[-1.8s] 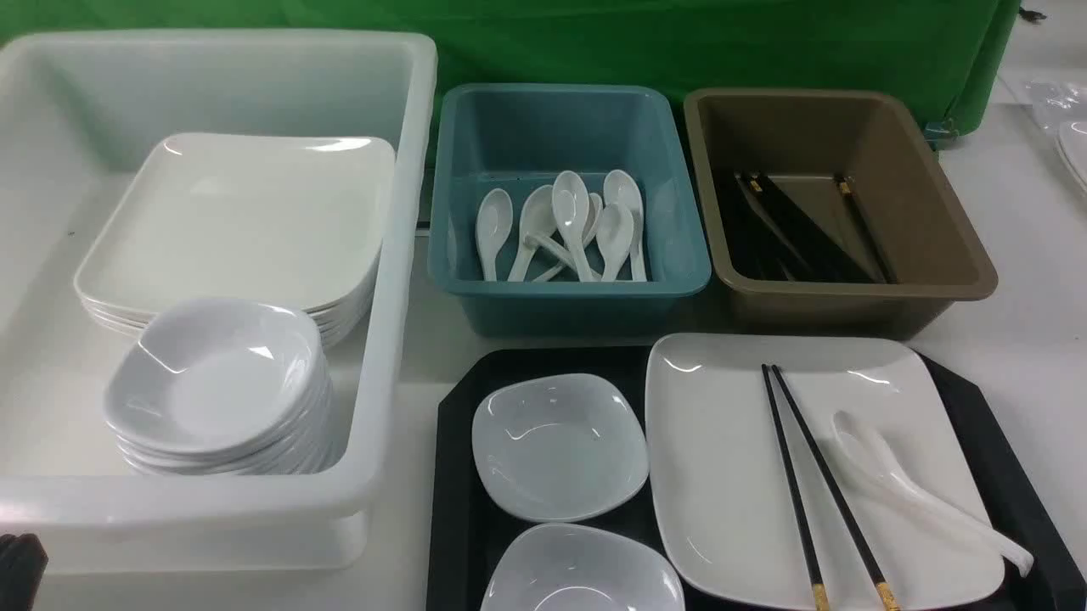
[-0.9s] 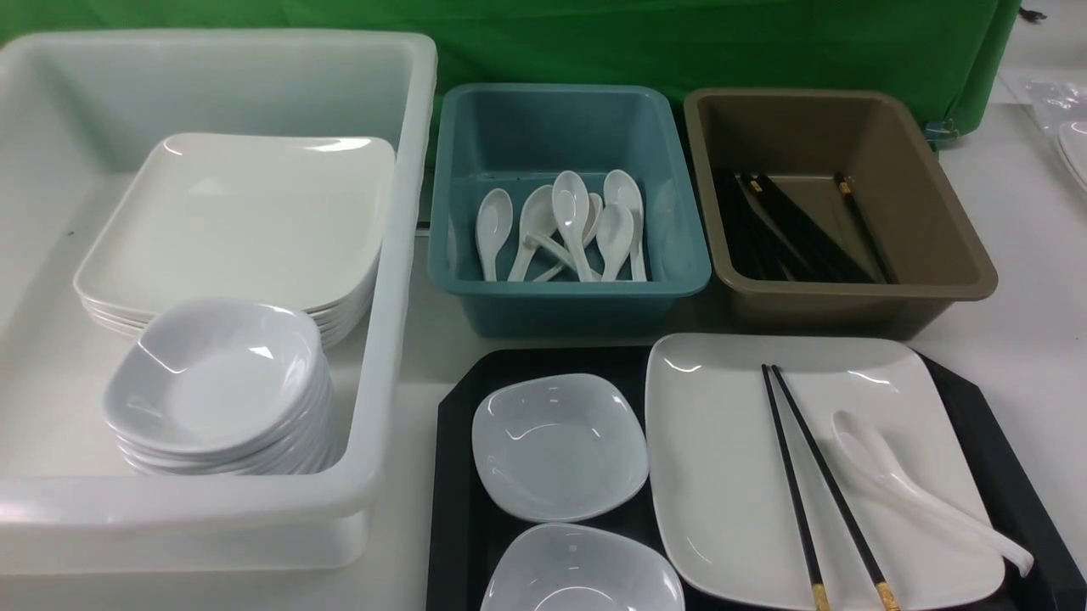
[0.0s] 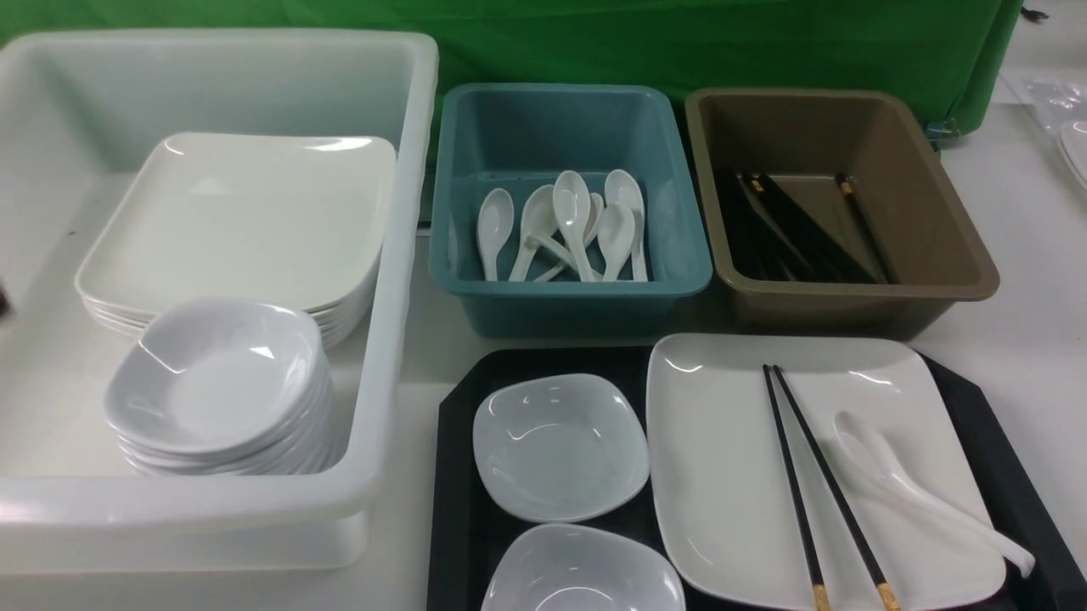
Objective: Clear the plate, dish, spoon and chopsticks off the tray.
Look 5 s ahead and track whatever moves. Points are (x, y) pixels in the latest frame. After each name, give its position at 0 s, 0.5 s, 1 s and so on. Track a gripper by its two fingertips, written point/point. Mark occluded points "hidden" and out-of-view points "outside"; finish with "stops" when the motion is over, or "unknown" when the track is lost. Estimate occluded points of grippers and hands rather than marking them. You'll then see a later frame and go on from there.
white ceramic spoon: (917, 484) (917, 484) (917, 484) (906, 447) (830, 293) (668, 250) (571, 224) stops
black gold-banded chopstick: (795, 492) (795, 492) (795, 492) (795, 492) (795, 492) (795, 492) (795, 492) (805, 492) (830, 409) (837, 215) (796, 155)
black gold-banded chopstick: (836, 492) (836, 492) (836, 492) (836, 492) (836, 492) (836, 492) (836, 492) (836, 492) (844, 408) (844, 214) (802, 179)
robot's left gripper: outside (181, 460)/(181, 460) (281, 511)/(281, 511) (268, 513)/(268, 514) (275, 483)/(276, 483) (287, 475)/(288, 476) (298, 449)/(299, 450) (294, 460)/(295, 461) (292, 465)/(293, 465) (311, 465)/(313, 465) (413, 571)/(413, 571)
robot's right gripper: outside outside (897, 518)/(945, 486) (910, 520)/(926, 509) (770, 254)/(789, 246) (576, 154)/(613, 148) (777, 184)/(785, 181) (787, 507)/(871, 480) (814, 491)/(832, 486) (839, 127)/(857, 125) (792, 156)/(838, 153)

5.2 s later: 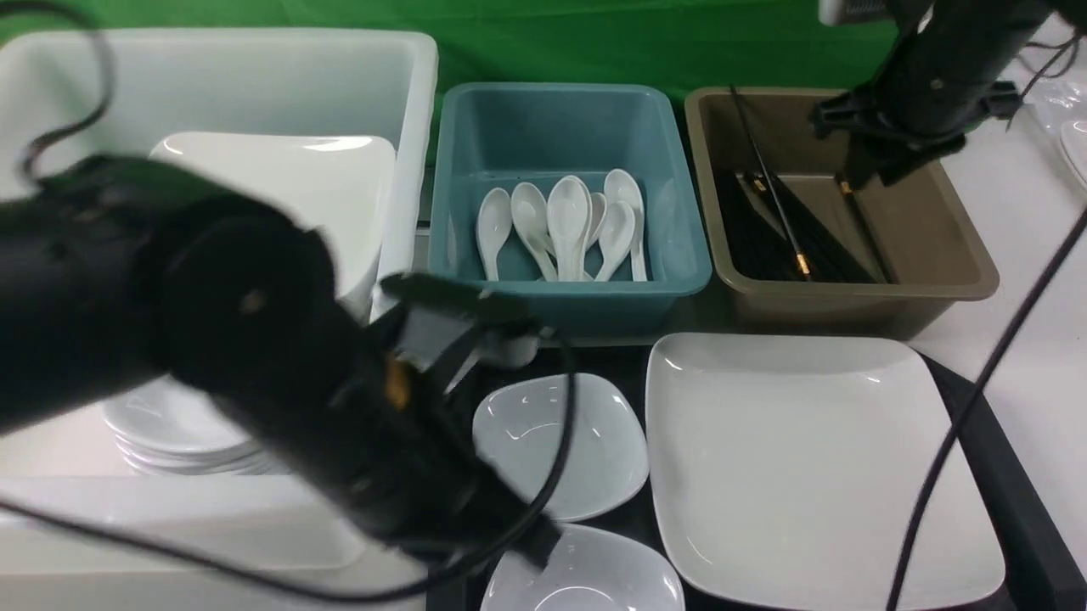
small white dish: (583, 594) (583, 594) (577, 599) (591, 575) (476, 351) (388, 357) (301, 363) (214, 368) stops
robot's left gripper: (489, 492)/(490, 493) (501, 491)/(550, 519) (502, 521)/(560, 552) (519, 514)/(529, 519) (370, 289)/(373, 290) (53, 298)/(56, 296) outside/(54, 306) (312, 206)/(349, 208) (484, 331)/(534, 356) (502, 334)/(557, 374) (502, 379)/(551, 416)
robot's right gripper: (859, 170)/(877, 167) (1021, 213)/(1029, 211) outside outside outside outside outside stops

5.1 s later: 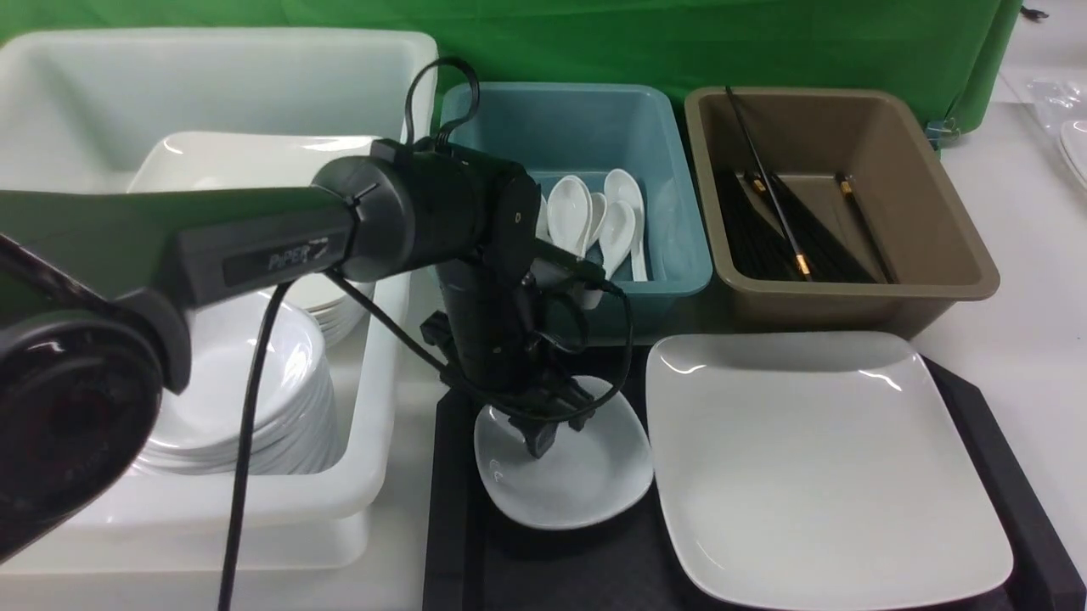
small white dish: (214, 368) (214, 368) (192, 378) (192, 378) (192, 378) hidden hidden hidden hidden hidden hidden
small white dish: (564, 453) (560, 475) (576, 304) (363, 323) (193, 342) (189, 365) stops
large white square plate: (819, 470) (819, 470) (819, 470) (819, 470) (819, 470) (819, 470) (819, 470) (822, 471) (829, 494) (808, 539) (762, 537)
robot's left gripper: (498, 393)/(538, 423) (493, 402)/(500, 407) (486, 241)/(488, 242) (122, 207)/(126, 206) (55, 343)/(68, 341) (121, 262)/(169, 269) (609, 427)/(610, 427) (639, 494)/(700, 514) (679, 491)/(695, 494) (614, 447)/(615, 448) (570, 511)/(572, 511)

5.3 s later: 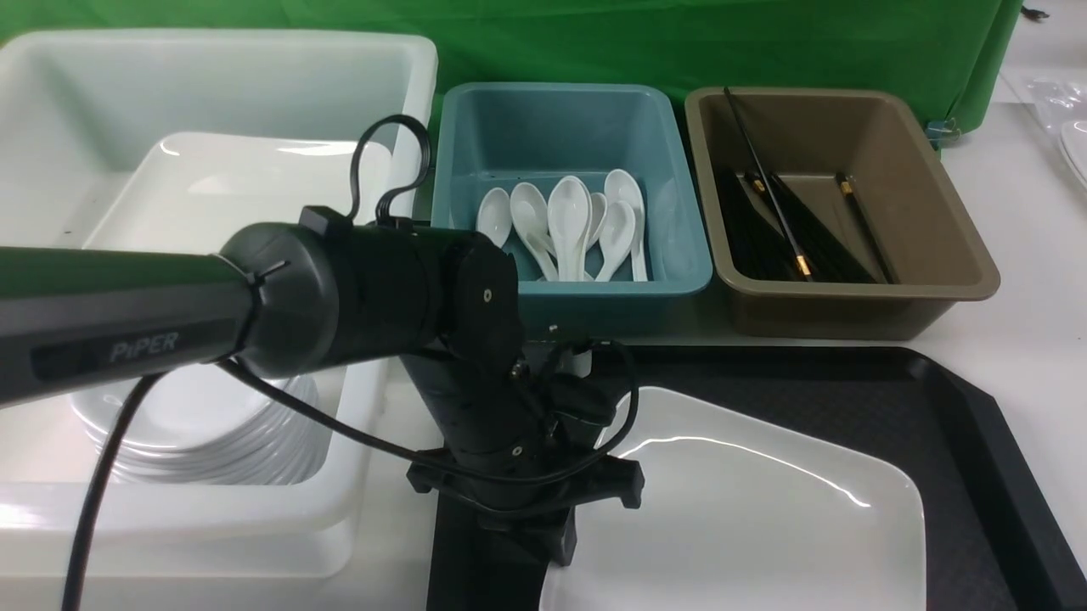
large white square plate: (734, 536) (730, 536) (730, 540) (713, 516) (725, 460) (611, 322) (498, 185) (371, 78) (215, 96) (226, 127) (234, 157)
robot's left gripper: (557, 526)/(560, 527) (542, 530)/(562, 534) (556, 417)/(593, 427) (510, 300)/(511, 300) (241, 232)/(243, 232) (82, 204)/(84, 204) outside outside outside outside outside
robot's right gripper: outside (939, 500)/(998, 505) (862, 503)/(929, 514) (861, 495)/(885, 499) (927, 404)/(934, 405) (970, 263)/(977, 263) (852, 29)/(858, 30) outside outside (362, 36)/(369, 36) (364, 52)/(375, 52)

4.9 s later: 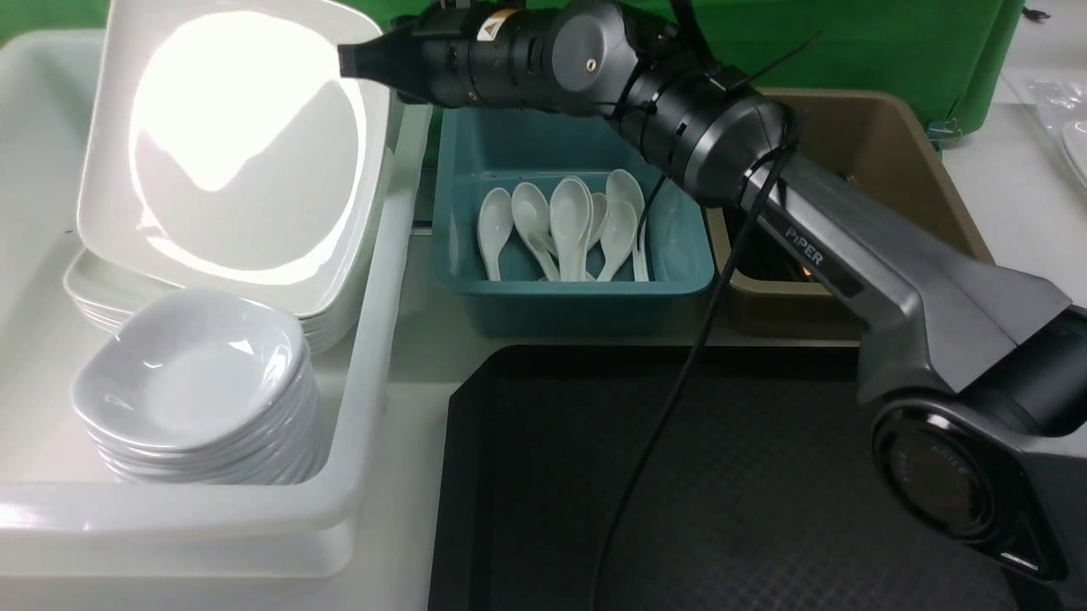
large white square plate: (234, 153) (232, 176) (230, 199) (228, 222) stops
robot's left gripper: outside outside outside outside (283, 200)/(285, 201) (249, 323)/(250, 323) (129, 385)/(130, 386) (121, 381)/(123, 382) outside (11, 546)/(14, 546) (11, 546)/(14, 546)
robot's right gripper: (365, 56)/(372, 56) (355, 57)/(390, 54) (359, 73)/(394, 68) outside outside outside outside outside outside stops

